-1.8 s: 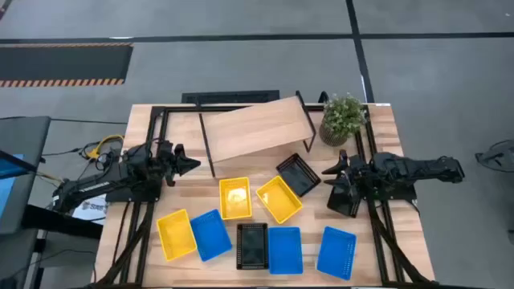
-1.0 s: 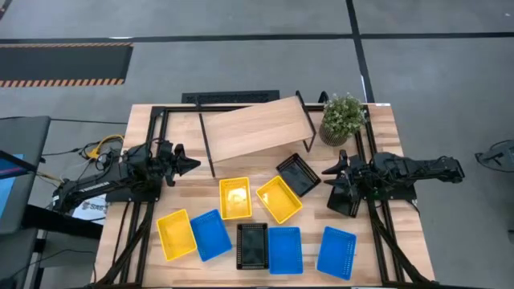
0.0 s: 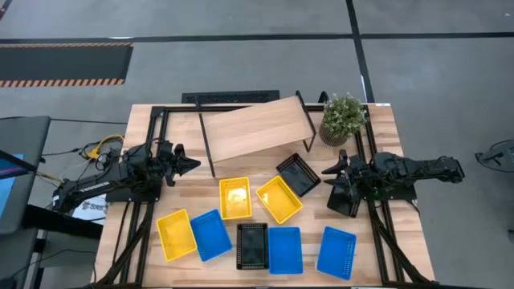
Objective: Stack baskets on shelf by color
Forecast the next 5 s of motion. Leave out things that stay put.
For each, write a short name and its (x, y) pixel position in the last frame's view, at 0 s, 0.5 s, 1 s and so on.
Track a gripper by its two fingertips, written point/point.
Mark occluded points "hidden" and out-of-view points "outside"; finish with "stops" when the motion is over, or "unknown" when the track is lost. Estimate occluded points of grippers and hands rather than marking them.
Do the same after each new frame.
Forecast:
robot's left gripper: (200, 164)/(200, 164) (200, 159)/(200, 159) (199, 154)/(199, 154) (193, 144)/(193, 144) (183, 135)/(178, 142) (172, 129)/(168, 138) (176, 132)/(172, 140) (184, 135)/(183, 141) (186, 138)/(185, 145) stops
robot's right gripper: (323, 181)/(321, 172) (323, 182)/(321, 172) (324, 177)/(322, 169) (331, 170)/(327, 162) (353, 155)/(347, 146) (361, 138)/(358, 128) (341, 134)/(344, 129) (326, 170)/(332, 166) (298, 202)/(299, 190) (295, 220)/(292, 207) (297, 211)/(296, 205)

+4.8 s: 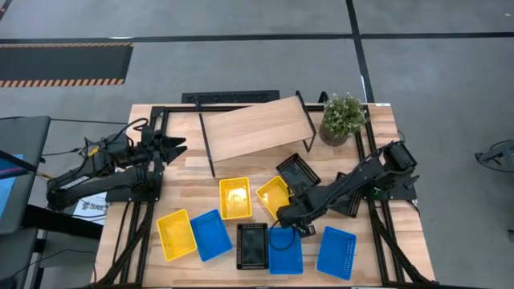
yellow plastic basket: (279, 199) (273, 181) (267, 163) (245, 132) (257, 119) (275, 116) (287, 117) stops
black plastic basket: (299, 174) (309, 170) (320, 166) stops
robot's right gripper: (297, 217)/(294, 206) (298, 208)/(297, 207) (283, 196)/(283, 196) (259, 150)/(259, 149) (270, 138)/(270, 137) (298, 135)/(297, 133) (301, 134)/(300, 132) (302, 134)/(300, 127) (312, 159)/(316, 149) (315, 186)/(322, 176) (319, 185)/(323, 179)

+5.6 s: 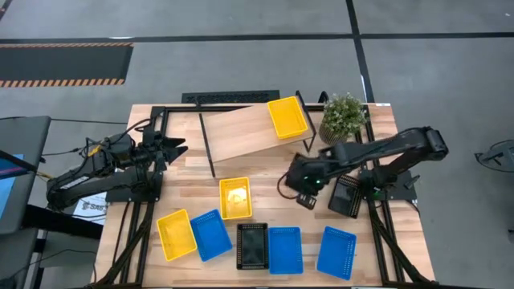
black plastic basket: (304, 173) (261, 146) (251, 129) (252, 127) stops
blue plastic basket: (285, 250) (285, 250) (285, 250) (285, 250) (285, 250) (285, 250) (285, 250) (285, 250) (285, 248) (287, 236) (288, 225)
robot's right gripper: (300, 194)/(301, 193) (270, 158)/(270, 158) (267, 148)/(266, 148) (265, 142)/(265, 141) (267, 143)/(266, 141) (264, 146)/(262, 138) (279, 180)/(278, 168) (279, 225)/(278, 213) (283, 234)/(283, 223) (286, 230)/(285, 226) (292, 211)/(292, 211)

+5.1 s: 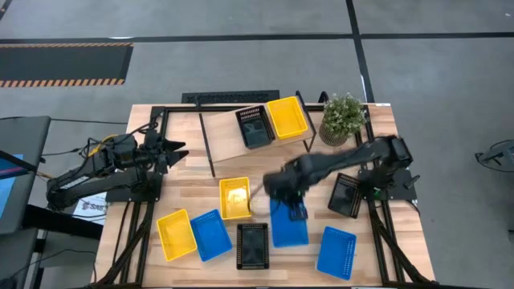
blue plastic basket: (288, 222) (257, 179) (231, 142) (228, 136) (224, 130) (221, 127) stops
black plastic basket: (345, 195) (345, 195) (345, 195) (345, 195) (345, 195) (345, 195) (345, 195) (345, 195) (345, 195) (345, 194) (331, 188)
robot's right gripper: (288, 200)/(288, 200) (247, 134)/(247, 133) (228, 123)/(228, 123) (225, 119)/(224, 118) (222, 116)/(219, 105) (244, 117)/(244, 102) (290, 144)/(296, 131) (329, 185)/(337, 174) (331, 212)/(338, 201) (338, 214)/(343, 206) (332, 214)/(332, 214)

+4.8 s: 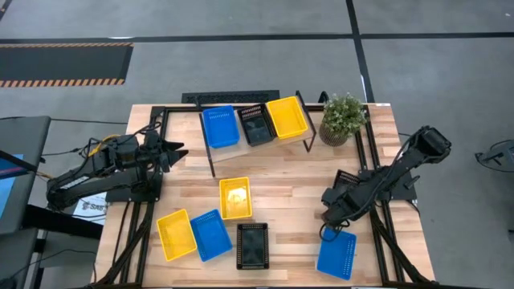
black plastic basket: (345, 193) (314, 184) (284, 152) (255, 119) (255, 117) (256, 119) stops
robot's right gripper: (339, 211)/(339, 211) (311, 202)/(311, 201) (282, 146)/(282, 145) (261, 137)/(261, 136) (265, 135)/(264, 133) (265, 135)/(264, 130) (267, 135)/(265, 126) (263, 132)/(264, 122) (265, 139)/(266, 131) (271, 140)/(272, 132) (307, 208)/(311, 198)

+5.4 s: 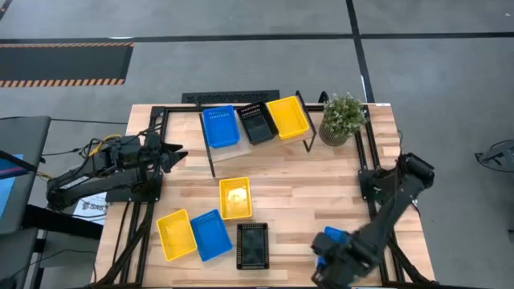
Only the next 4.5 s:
blue plastic basket: (337, 253) (337, 253) (338, 250) (327, 226) (307, 190) (274, 144) (235, 111) (224, 114) (222, 120) (221, 124)
robot's right gripper: (322, 271)/(330, 259) (329, 276)/(336, 265) (329, 274)/(335, 262) (328, 259)/(328, 257) (306, 222)/(306, 222) (283, 163)/(283, 162) (235, 131)/(235, 130) (225, 135)/(225, 134) (227, 138)/(227, 133) (228, 139)/(226, 130)

